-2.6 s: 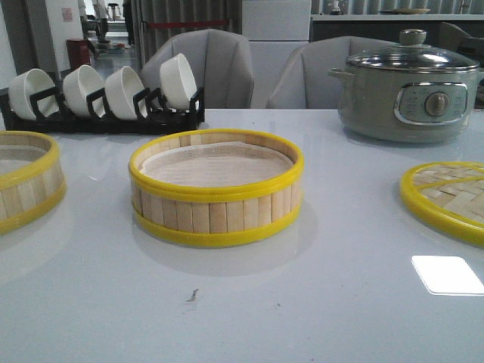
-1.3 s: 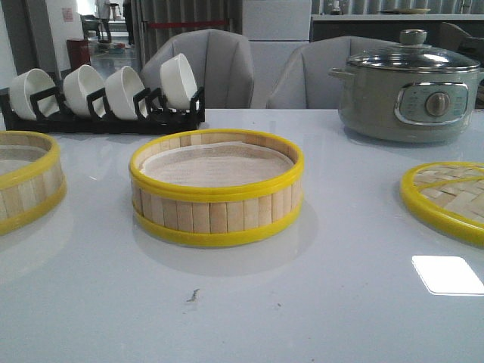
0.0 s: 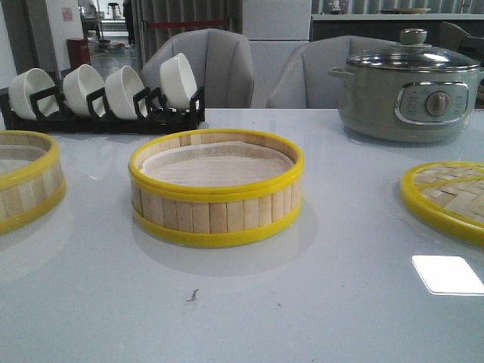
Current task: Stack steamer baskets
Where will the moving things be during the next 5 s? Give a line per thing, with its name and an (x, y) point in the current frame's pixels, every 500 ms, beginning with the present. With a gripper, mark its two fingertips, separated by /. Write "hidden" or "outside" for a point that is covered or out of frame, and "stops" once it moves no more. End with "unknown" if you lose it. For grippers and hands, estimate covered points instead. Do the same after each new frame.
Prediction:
bamboo steamer basket with yellow rims: (0, 183) (0, 183) (0, 183) (0, 183) (0, 183) (4, 176) (20, 144) (136, 118) (208, 134) (216, 139) (213, 140)
robot's left gripper: outside outside outside outside/(22, 126) (11, 155)/(43, 155) (21, 175)/(45, 175) (42, 135)/(53, 135) (176, 81)/(186, 81) (266, 126)/(276, 128) (256, 135)/(265, 138) (256, 136)/(265, 138)

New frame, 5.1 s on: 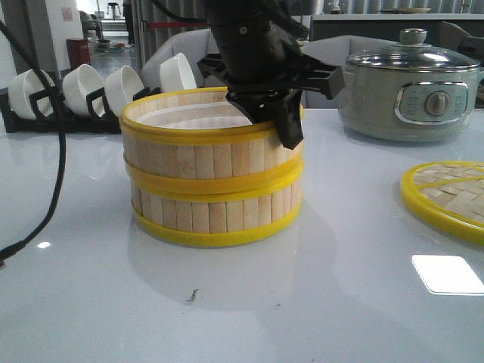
robot's left gripper: (256, 135)/(265, 138) (253, 107)/(285, 115) (262, 41)/(276, 43) outside outside outside outside outside stops

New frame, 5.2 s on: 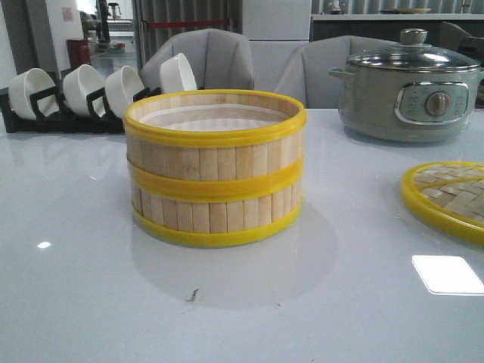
woven steamer lid with yellow rim: (481, 201) (481, 201) (481, 201) (481, 201) (481, 201) (478, 199) (431, 176) (321, 123) (229, 82) (216, 98) (215, 101)
robot's right gripper: outside (482, 115)/outside outside outside outside outside (478, 130)/outside outside (225, 36)/(242, 37) (212, 48)/(228, 49) (207, 56)/(223, 56)

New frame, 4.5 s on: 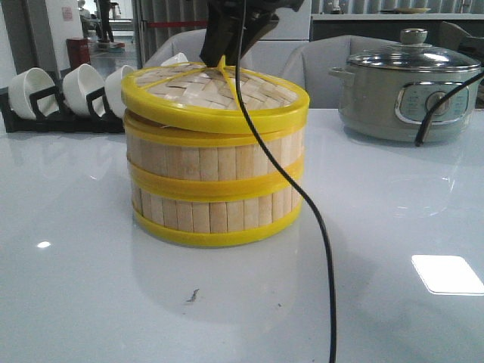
robot's right gripper: (212, 48)/(228, 48) (207, 56)/(223, 56) (206, 56)/(224, 56) (201, 52)/(226, 52) outside outside outside outside stops

